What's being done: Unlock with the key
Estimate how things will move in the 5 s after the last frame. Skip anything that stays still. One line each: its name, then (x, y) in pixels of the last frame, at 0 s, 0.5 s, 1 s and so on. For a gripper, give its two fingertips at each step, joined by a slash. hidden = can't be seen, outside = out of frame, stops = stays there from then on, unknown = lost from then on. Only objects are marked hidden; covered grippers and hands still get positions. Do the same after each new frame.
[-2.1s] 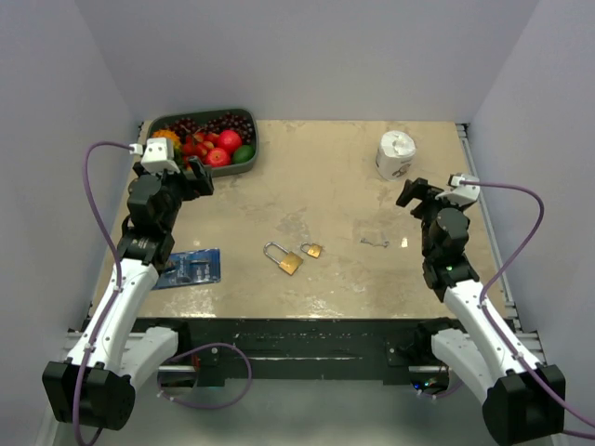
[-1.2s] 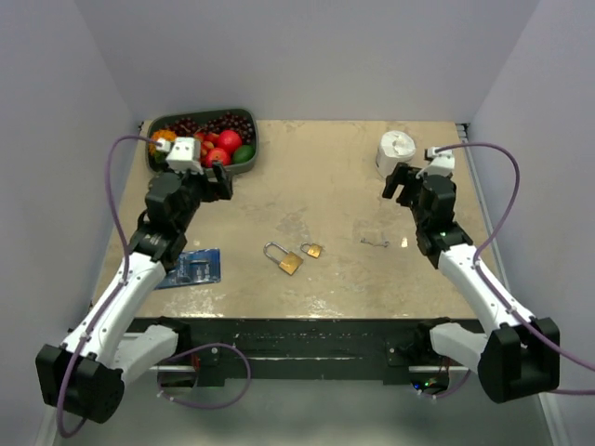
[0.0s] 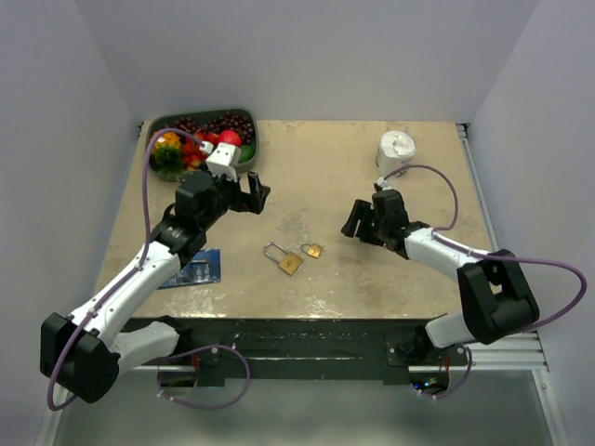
robot's right gripper: (344, 230)/(361, 235) (350, 229)/(367, 236) (354, 229)/(369, 235) (353, 232)/(368, 238) (353, 233)/(365, 238) (354, 233)/(365, 238) (355, 234)/(364, 237) (357, 237)/(358, 237) (356, 234)/(360, 235) (355, 240)/(361, 241) (356, 244)/(360, 244)

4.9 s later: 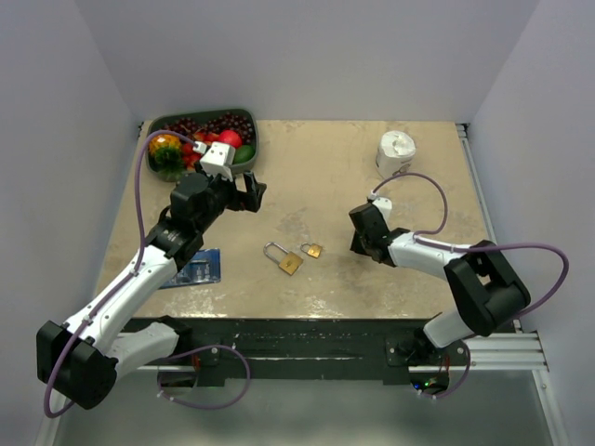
small silver key: hidden hidden hidden (296, 211) (296, 208) (296, 206) (296, 206) (295, 205) (295, 205) (298, 210) (304, 235)
robot's left gripper: (232, 177)/(264, 185) (232, 177)/(264, 185) (257, 179)/(283, 196) (281, 191)/(296, 216) (274, 190)/(294, 211) (280, 198)/(295, 216) (286, 202)/(296, 214) (288, 203)/(297, 214) (292, 209)/(295, 212) (296, 214)/(296, 214) (302, 238)/(302, 238)
robot's right gripper: (356, 243)/(361, 244) (358, 243)/(358, 243) (320, 212)/(320, 212) (297, 209)/(297, 209) (299, 203)/(299, 203) (300, 200)/(300, 200) (300, 201)/(300, 201) (299, 201)/(299, 201) (298, 201)/(298, 201) (301, 204)/(301, 204) (314, 211)/(324, 205)

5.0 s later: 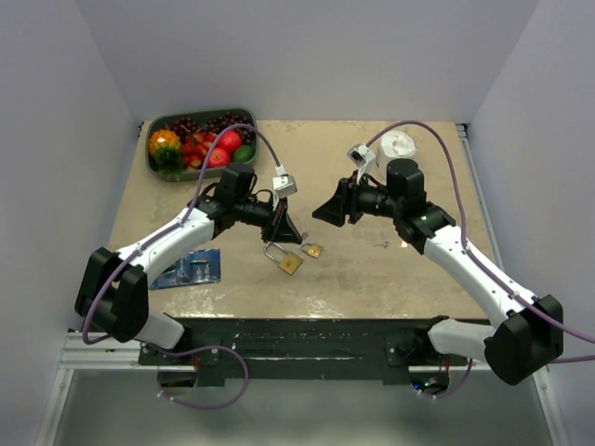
small silver key: (304, 237) (303, 244) (303, 246) (304, 244) (306, 234) (305, 218) (305, 217) (305, 217) (305, 218) (305, 220) (305, 225)
robot's left gripper: (302, 241)/(302, 241) (300, 247)/(300, 247) (301, 249)/(301, 249) (301, 248)/(301, 249) (293, 217)/(297, 238) (296, 216)/(298, 228) (299, 217)/(299, 223) (301, 216)/(300, 223) (301, 217)/(301, 221) stops
robot's right gripper: (313, 214)/(322, 208) (304, 237)/(307, 233) (302, 241)/(302, 240) (302, 240)/(302, 240) (310, 227)/(310, 227) (310, 211)/(310, 211) (310, 210)/(310, 210) (309, 211)/(309, 211) (308, 212)/(308, 212) (307, 214)/(307, 214) (307, 217)/(308, 217)

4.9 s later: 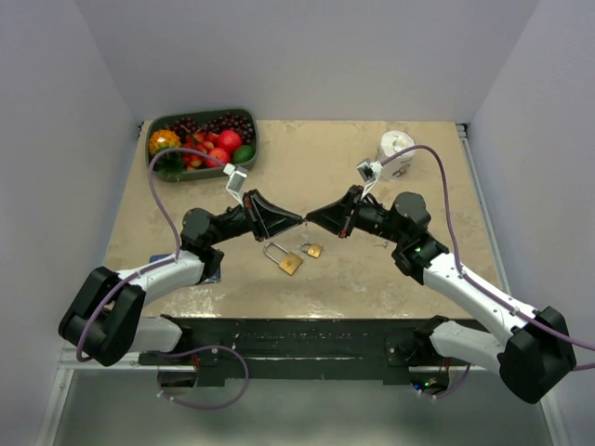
small silver key: (306, 222) (303, 241) (301, 252) (299, 257) hidden hidden hidden hidden hidden hidden (350, 212)
robot's left gripper: (302, 219)/(302, 219) (303, 229)/(303, 229) (296, 251)/(296, 251) (297, 254)/(297, 254) (297, 254)/(297, 254) (297, 254)/(297, 254) (297, 255)/(297, 255) (296, 257)/(296, 258) (296, 258)/(296, 258) (297, 246)/(298, 259) (284, 227)/(303, 240)
robot's right gripper: (307, 215)/(307, 215) (305, 234)/(311, 225) (304, 251)/(307, 244) (299, 259)/(300, 256) (296, 263)/(298, 258) (296, 262)/(297, 260) (297, 262)/(298, 259) (298, 262)/(302, 253) (297, 262)/(298, 260) (297, 258)/(297, 258) (350, 215)/(350, 215)

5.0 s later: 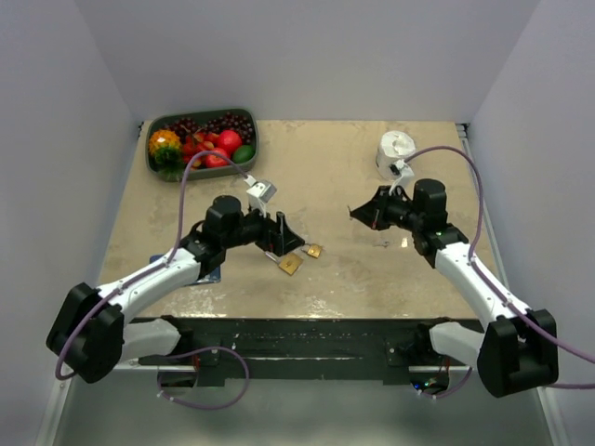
small silver key: (350, 212) (355, 214) (357, 214) (356, 214) (356, 217) (356, 218) (356, 219) (353, 223) (336, 240) (328, 246) (326, 244)
small brass padlock: (311, 250) hidden hidden (311, 250) hidden hidden hidden hidden (325, 230) stops
robot's left gripper: (285, 230)/(304, 241) (306, 249)/(329, 250) (311, 251)/(334, 251) (311, 241)/(335, 243) (306, 242)/(329, 246) (307, 243)/(324, 248) (306, 243)/(321, 248) (314, 238)/(326, 241) (317, 232)/(328, 230) stops
robot's right gripper: (352, 213)/(352, 213) (359, 215)/(359, 215) (359, 216)/(359, 216) (359, 216)/(359, 216) (359, 218)/(359, 218) (359, 220)/(359, 220) (359, 221)/(359, 221) (359, 221)/(359, 221) (337, 246)/(337, 246) (329, 249)/(329, 249) (328, 246)/(328, 246)

